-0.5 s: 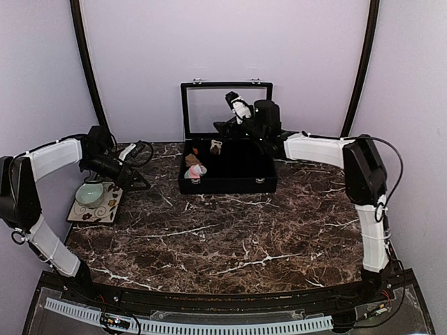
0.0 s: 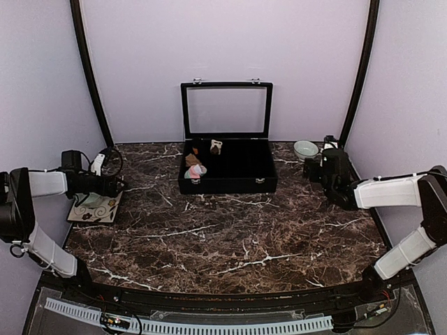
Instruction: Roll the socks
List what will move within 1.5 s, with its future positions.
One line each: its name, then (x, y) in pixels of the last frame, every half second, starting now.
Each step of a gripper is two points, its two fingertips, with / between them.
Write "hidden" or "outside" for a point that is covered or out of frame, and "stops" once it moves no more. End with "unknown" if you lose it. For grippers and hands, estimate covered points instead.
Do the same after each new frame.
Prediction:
robot's right gripper: (307, 160)/(334, 162) (349, 168)/(373, 178) (343, 175)/(367, 180) (343, 177)/(367, 180)

